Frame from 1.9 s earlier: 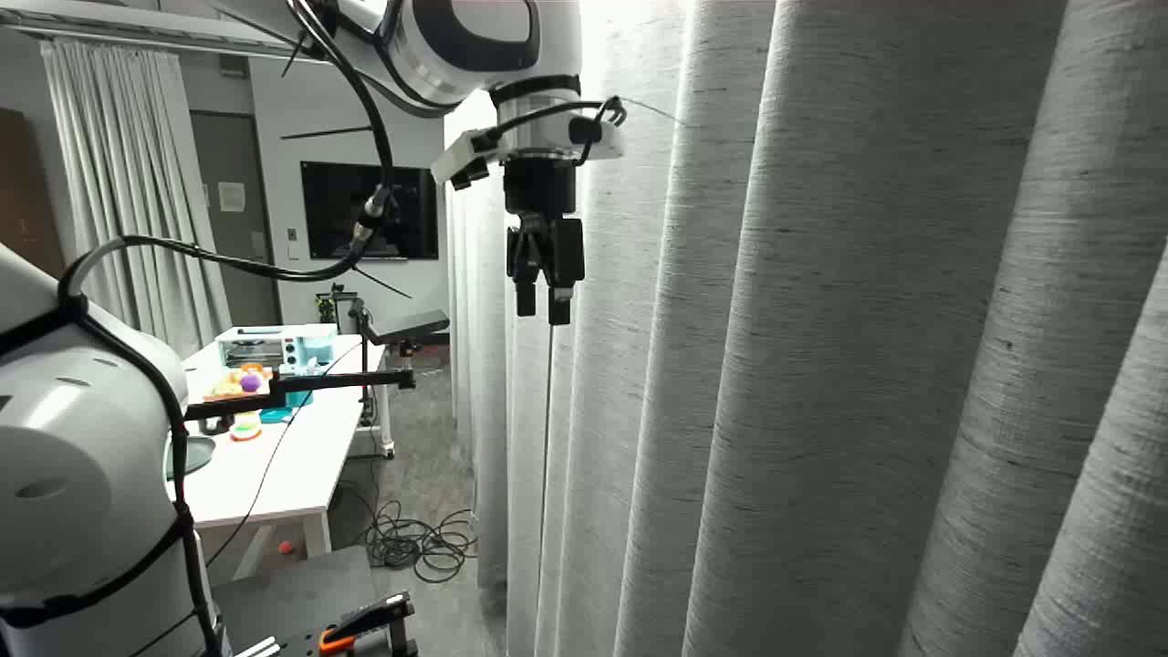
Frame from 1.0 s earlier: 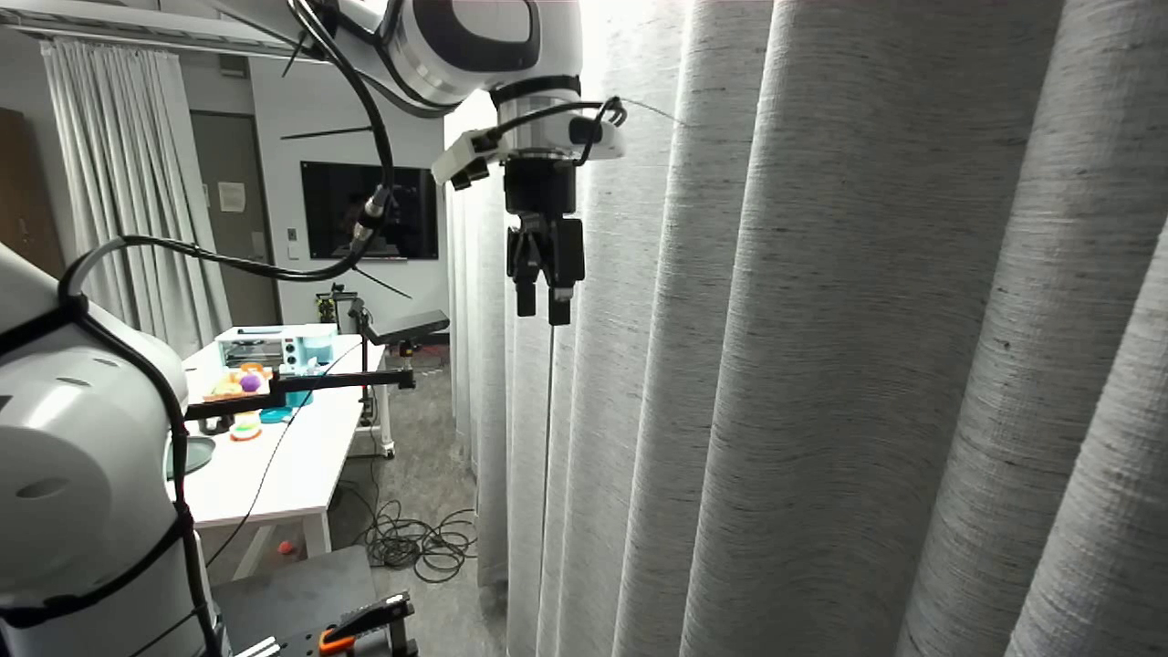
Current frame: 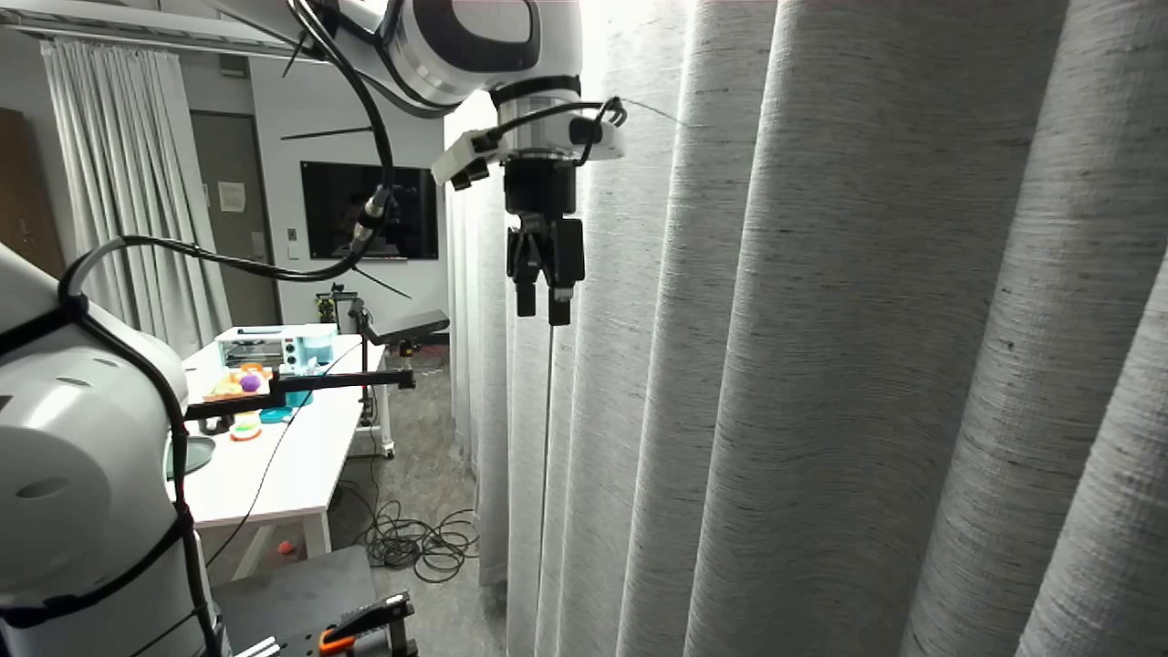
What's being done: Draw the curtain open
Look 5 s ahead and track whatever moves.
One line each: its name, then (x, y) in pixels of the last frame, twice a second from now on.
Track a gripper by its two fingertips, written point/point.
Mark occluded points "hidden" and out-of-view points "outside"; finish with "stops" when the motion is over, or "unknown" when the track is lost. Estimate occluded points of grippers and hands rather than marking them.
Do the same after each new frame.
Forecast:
gripper: (561, 324)/(530, 316) (557, 335)/(528, 325) (597, 354)/(572, 339) (635, 359)/(624, 342) (619, 335)/(627, 324) (646, 316)/(655, 303) (706, 327)/(718, 306) (754, 305)/(770, 283) (806, 295)/(810, 277) (782, 272)/(782, 268) (725, 250)/(725, 249)

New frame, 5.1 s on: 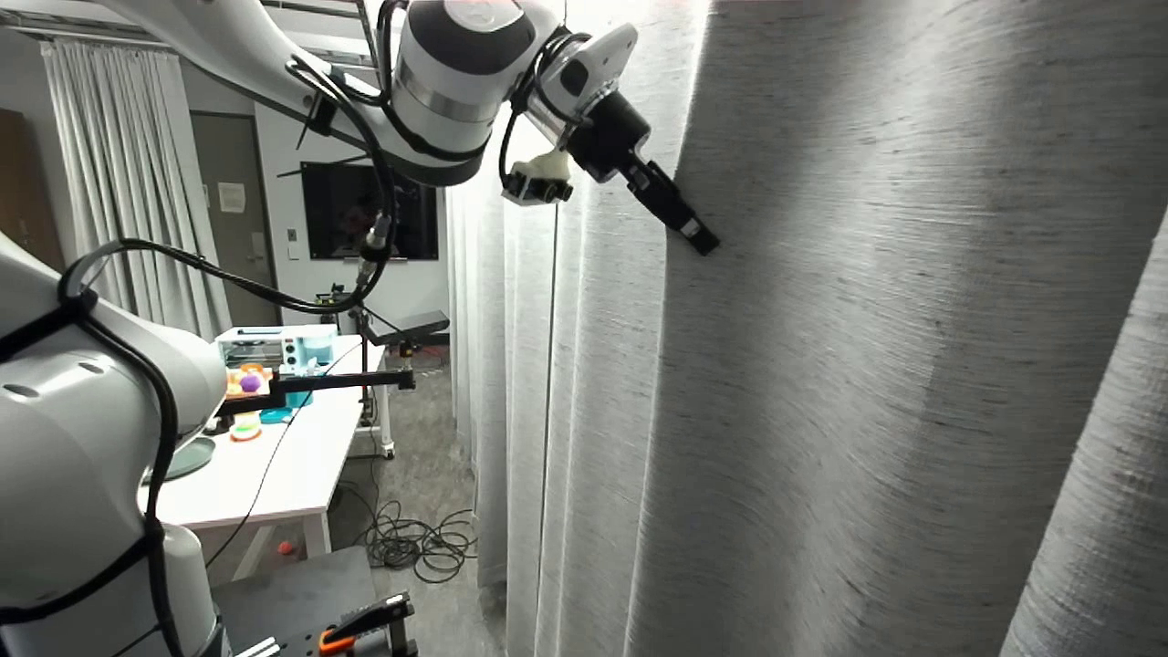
gray fabric curtain: (856, 328) (856, 328) (856, 328) (856, 328) (853, 328) (833, 326) (807, 322) (828, 325) (854, 328) stops
gripper: (714, 247)/(714, 247) (715, 239)/(715, 239) (689, 226)/(688, 226) (634, 224)/(633, 224) (593, 223)/(593, 224) (558, 222)/(557, 223) (521, 215)/(520, 215) (534, 220)/(533, 220) (590, 236)/(589, 237) (647, 248)/(647, 249) (674, 253)/(673, 253)

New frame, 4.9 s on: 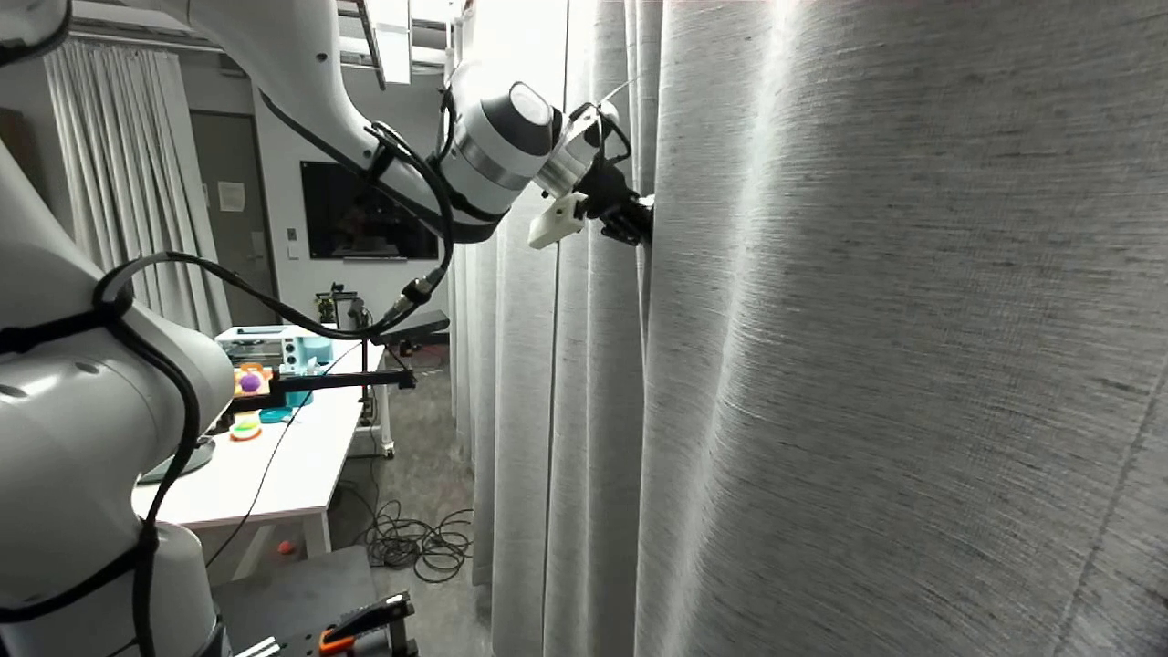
gray fabric curtain: (860, 328) (857, 328) (851, 328) (849, 328) (853, 328) (856, 328) (858, 328) (858, 328) (856, 328) (846, 326) (821, 317)
gripper: (672, 253)/(671, 253) (681, 254)/(680, 254) (669, 316)/(661, 314) (626, 426)/(605, 410) (586, 443)/(566, 425) (598, 419)/(572, 405) (643, 396)/(610, 383) (692, 376)/(656, 366) (697, 374)/(663, 363) (698, 384)/(678, 376) (692, 384)/(692, 384)

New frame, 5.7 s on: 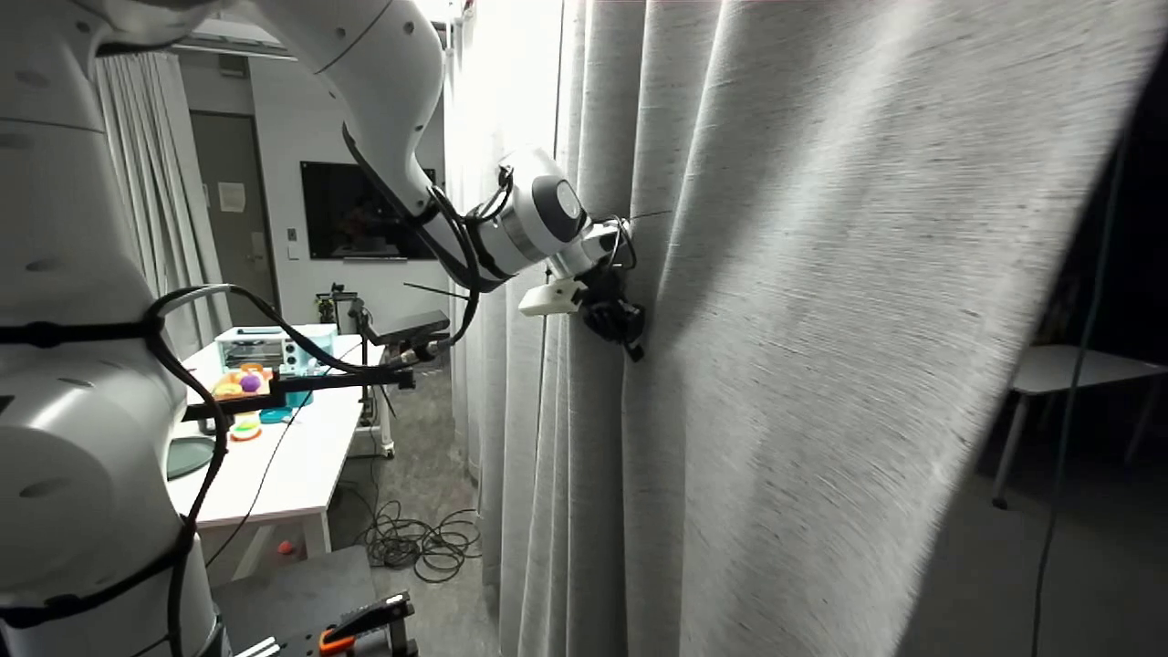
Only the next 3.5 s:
gray fabric curtain: (788, 305) (671, 306) (610, 312) (580, 318) (550, 324) (526, 328) (530, 326) (540, 324)
gripper: (638, 357)/(637, 357) (586, 329)/(585, 329) (539, 311)/(538, 311) (526, 298)/(525, 298) (492, 285)/(492, 285) (461, 275)/(460, 276) (478, 281)/(477, 281) (483, 283)/(483, 283)

